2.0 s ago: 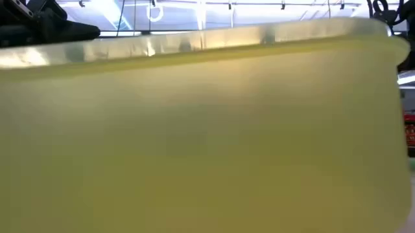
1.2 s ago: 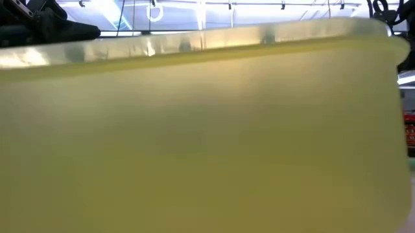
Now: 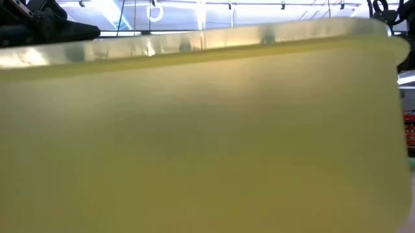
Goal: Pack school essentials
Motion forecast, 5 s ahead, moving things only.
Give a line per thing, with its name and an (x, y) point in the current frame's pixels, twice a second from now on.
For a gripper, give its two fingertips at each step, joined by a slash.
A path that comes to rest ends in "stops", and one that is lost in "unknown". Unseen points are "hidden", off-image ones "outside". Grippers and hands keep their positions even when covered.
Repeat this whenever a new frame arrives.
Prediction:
robot's left gripper: (100, 34)/(98, 32) (100, 29)/(98, 27) (104, 37)/(103, 36) (106, 44)/(105, 43) (111, 46)/(110, 44) (112, 48)/(111, 46) (123, 62)/(123, 60) (141, 80)/(141, 76) (162, 95)/(160, 94) (172, 112)/(160, 116) (180, 132)/(162, 138)
robot's right gripper: (315, 63)/(315, 64) (315, 63)/(315, 64) (315, 63)/(315, 64) (315, 63)/(315, 65) (315, 63)/(315, 64) (315, 59)/(315, 60) (317, 45)/(317, 46) (312, 62)/(311, 63) (307, 74)/(307, 76) stops

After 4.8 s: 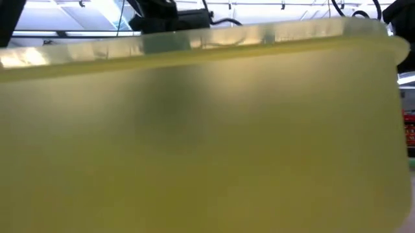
robot's left gripper: (180, 126)/(164, 132) (179, 136)/(161, 142) (178, 139)/(163, 140) (180, 139)/(166, 140) (172, 152)/(158, 148) (171, 152)/(155, 151) (166, 151)/(156, 151) (158, 150)/(154, 150) (170, 122)/(166, 122) (190, 95)/(181, 94) (189, 73)/(172, 75)

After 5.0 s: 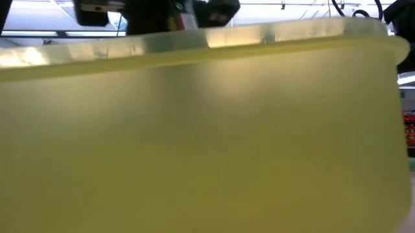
translucent yellow plastic container: (200, 137) (200, 137) (200, 137) (200, 137) (197, 137) (189, 136) (182, 135) (182, 139) (183, 143) (184, 148) (188, 157)
green crayon box: (172, 43) (156, 30) (145, 20) (110, 30) (68, 50) (47, 69) (26, 87) (30, 91) (34, 94) (38, 97) (44, 104)
robot's left gripper: (189, 73)/(172, 75) (186, 19)/(161, 31) (164, 13)/(131, 27) (148, 84)/(117, 87) (109, 115)/(76, 115) (94, 133)/(56, 132) (108, 134)/(33, 133) (104, 88)/(35, 87) (113, 76)/(64, 76) (111, 75)/(54, 75) (105, 78)/(78, 76)

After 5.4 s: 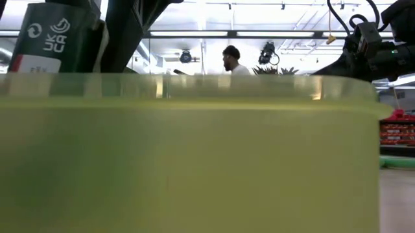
translucent yellow plastic container: (188, 157) (181, 141) (166, 143) (144, 160) (138, 154) (135, 150) (137, 156) (139, 162) stops
green crayon box: (49, 102) (67, 56) (16, 72) (15, 103) (37, 106) (65, 136) (86, 172) (89, 181) stops
robot's left gripper: (111, 78)/(84, 77) (115, 36)/(87, 34) (87, 38)/(57, 33) (67, 93)/(33, 86) (115, 107)/(33, 96) (154, 108)/(56, 101) (195, 99)/(89, 108) (169, 95)/(125, 103) (187, 87)/(173, 90) (180, 78)/(173, 79) (201, 83)/(195, 81)
robot's right gripper: (308, 79)/(308, 81) (308, 79)/(308, 81) (308, 79)/(308, 81) (308, 81)/(308, 82) (308, 81)/(308, 83) (308, 81)/(308, 83) (308, 81)/(308, 83) (309, 81)/(308, 82) (310, 66)/(310, 68) (310, 55)/(309, 56) (317, 52)/(316, 54)

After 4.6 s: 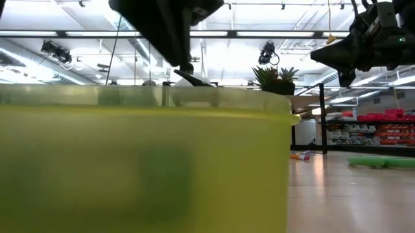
translucent yellow plastic container: (139, 162) (139, 162) (139, 162) (139, 162) (137, 161) (134, 159) (121, 154) (124, 164) (110, 163) (102, 162) (101, 162)
green crayon box: (89, 181) (89, 181) (89, 181) (89, 181) (89, 181) (83, 181) (56, 181) (57, 186) (49, 183) (48, 180) (49, 180)
robot's left gripper: (185, 63)/(177, 62) (208, 85)/(202, 83) (191, 124)/(184, 125) (225, 126)/(218, 125) (221, 122)/(217, 121) (202, 148)/(199, 148) (163, 133)/(160, 132) (178, 116)/(175, 115) (132, 161)/(129, 160) (133, 158)/(131, 158) (166, 110)/(165, 110)
robot's right gripper: (310, 56)/(309, 58) (321, 51)/(320, 53) (318, 55)/(317, 57) (314, 40)/(312, 43) (302, 44)/(301, 46) (291, 51)/(290, 53) stops

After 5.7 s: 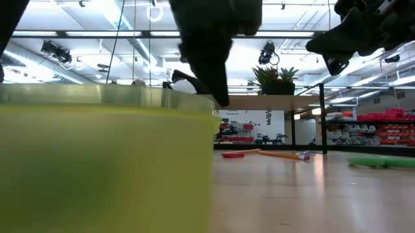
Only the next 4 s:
robot's left gripper: (225, 104)/(226, 104) (242, 112)/(252, 110) (244, 112)/(253, 111) (239, 115)/(248, 114) (244, 131)/(254, 131) (241, 140)/(249, 140) (248, 133)/(252, 135) (275, 125)/(277, 128) (291, 125)/(293, 127)
robot's right gripper: (307, 47)/(305, 48) (313, 51)/(312, 53) (320, 41)/(318, 42) (319, 36)/(318, 38) (319, 41)/(318, 43) (319, 45)/(317, 47) (319, 45)/(317, 47) (320, 44)/(318, 46) (333, 28)/(331, 30)

